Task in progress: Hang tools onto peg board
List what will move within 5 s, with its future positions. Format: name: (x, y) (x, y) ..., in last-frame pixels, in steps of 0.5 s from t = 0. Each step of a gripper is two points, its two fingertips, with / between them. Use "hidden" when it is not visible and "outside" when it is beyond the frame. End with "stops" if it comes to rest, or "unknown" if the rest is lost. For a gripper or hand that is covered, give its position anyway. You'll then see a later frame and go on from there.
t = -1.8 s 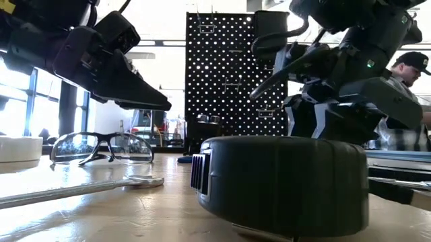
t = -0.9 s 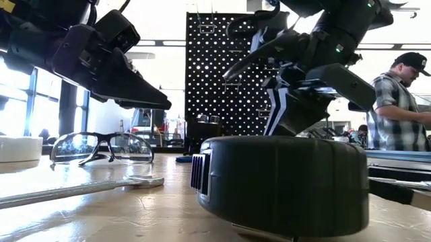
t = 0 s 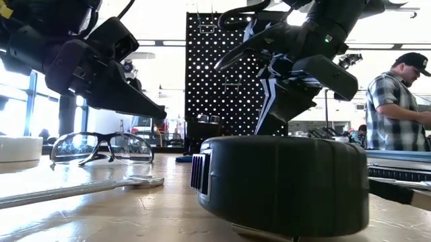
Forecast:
hex key set in gray holder: hidden hidden hidden hidden hidden hidden (201, 36) (195, 36) (191, 33) (190, 29) (193, 33)
left gripper: (165, 116)/(163, 112) (164, 118)/(162, 113) (165, 117)/(163, 113) (166, 115)/(164, 111) (169, 112)/(166, 108) (170, 112)/(168, 108) (172, 111)/(169, 108) (178, 85)/(175, 81) (181, 52)/(179, 44) (183, 30)/(183, 17) (197, 25)/(196, 17)
right gripper: (253, 138)/(257, 140) (264, 122)/(268, 125) (253, 129)/(267, 133) (242, 149)/(260, 152) (236, 143)/(252, 147) (222, 102)/(233, 106) (207, 61)/(214, 66) (193, 44)/(199, 50) (187, 41)/(192, 47) (185, 39)/(190, 44) (185, 43)/(191, 48)

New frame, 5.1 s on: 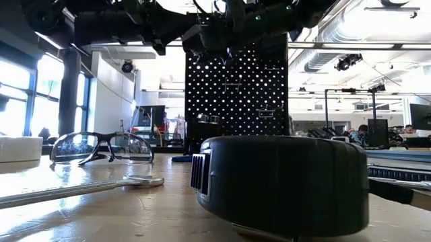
hex key set in gray holder: (193, 34) (193, 37) (187, 49) (185, 76) (194, 89) (192, 94) (192, 104) (194, 110) (193, 115) stops
left gripper: (199, 24)/(198, 17) (199, 24)/(198, 20) (187, 32)/(185, 28) (187, 60)/(184, 57) (196, 77)/(192, 76) (195, 82)/(191, 81) (195, 92)/(191, 92) (196, 99)/(192, 98) (200, 98)/(189, 98) (204, 54)/(195, 53) (179, 58)/(172, 52)
right gripper: (185, 44)/(191, 48) (184, 42)/(192, 53) (209, 50)/(219, 59) (228, 63)/(234, 69) (258, 63)/(263, 68) (277, 58)/(281, 62) (277, 57)/(281, 61) (275, 59)/(279, 63) (274, 60)/(278, 64) (301, 83)/(305, 87) (303, 101)/(308, 105)

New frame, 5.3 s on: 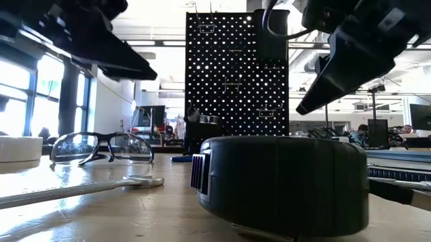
silver combination wrench: (401, 183) (395, 181) (389, 180) (379, 178) (357, 175) hidden hidden hidden hidden hidden hidden
left gripper: (156, 77)/(150, 66) (182, 103)/(183, 96) (207, 130)/(216, 125) (231, 150)/(244, 148) (248, 143)/(253, 140) (241, 148)/(249, 145) (236, 152)/(245, 149) (236, 151)/(244, 149) (237, 151)/(243, 149) (238, 143)/(243, 141) (239, 125)/(244, 121)
right gripper: (296, 110)/(302, 115) (309, 131)/(317, 137) (321, 152)/(332, 159) (330, 169)/(343, 176) (323, 168)/(334, 173) (317, 159)/(328, 164) (311, 153)/(323, 158) (310, 156)/(323, 161) (309, 160)/(322, 164) (312, 160)/(325, 164) (315, 155)/(321, 158)

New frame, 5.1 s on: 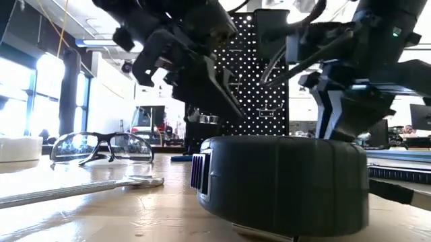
silver combination wrench: hidden (265, 102) hidden hidden (230, 4) (229, 4) hidden (236, 8) (236, 16) (236, 18) (214, 35)
left gripper: (239, 122)/(244, 118) (210, 64)/(214, 61) (176, 31)/(178, 28) (144, 38)/(146, 34) (142, 53)/(142, 49) (143, 55)/(141, 51) (143, 55)/(141, 51) (142, 58)/(141, 54) stops
right gripper: (315, 155)/(321, 157) (279, 111)/(283, 114) (244, 58)/(247, 61) (220, 6)/(224, 9) (237, 9)/(241, 10) (240, 9)/(245, 10) (241, 2)/(245, 3) (242, 8)/(246, 10) (241, 17)/(245, 18) (240, 18)/(244, 20) (238, 14)/(248, 19)

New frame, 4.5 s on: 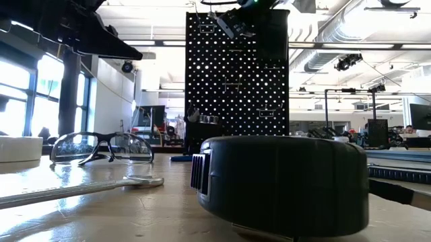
silver combination wrench: (236, 18) (213, 36) (219, 34) (224, 32) (199, 30) (210, 33) (219, 34) (223, 32) (207, 34) (219, 32) (215, 33)
silver combination wrench: hidden hidden hidden hidden hidden hidden hidden (91, 175) (139, 169) (137, 170) (135, 172)
left gripper: (141, 58)/(141, 54) (140, 61)/(140, 56) (115, 70)/(122, 60) (90, 80)/(103, 63) (5, 122)/(0, 116) outside outside (63, 175)/(90, 165) (131, 164)/(142, 155) (140, 163)/(150, 156) (152, 160)/(162, 155)
right gripper: (240, 18)/(244, 20) (238, 13)/(248, 19) outside outside outside outside (253, 14)/(258, 18) (253, 15)/(258, 19) (255, 26)/(260, 30) (248, 62)/(254, 66) (238, 95)/(245, 99)

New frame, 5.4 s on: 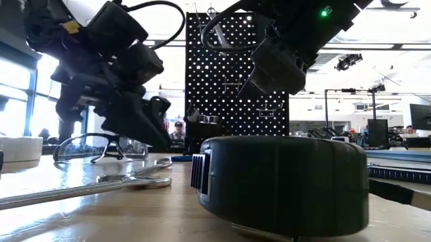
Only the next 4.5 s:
silver combination wrench: (220, 33) (206, 34) (205, 33) (203, 33) (204, 33) (207, 33) (209, 34) (208, 34) (209, 34) (211, 34)
silver combination wrench: (137, 171) (137, 171) (137, 171) (137, 171) (145, 167) (155, 161) (165, 156) (172, 155) (189, 154) (197, 154)
left gripper: (164, 150)/(170, 145) (167, 149)/(172, 144) (168, 149)/(172, 143) (168, 148)/(173, 143) (173, 151)/(178, 146) (179, 155)/(184, 151) (185, 159)/(190, 156) (184, 156)/(189, 154) stops
right gripper: (236, 95)/(243, 99) (236, 95)/(242, 98) (234, 94)/(241, 97) (233, 93)/(239, 96) (230, 92)/(237, 96) (226, 92)/(233, 95) (223, 91)/(230, 95) (202, 109)/(210, 113) (189, 113)/(199, 118) (191, 149)/(205, 153)

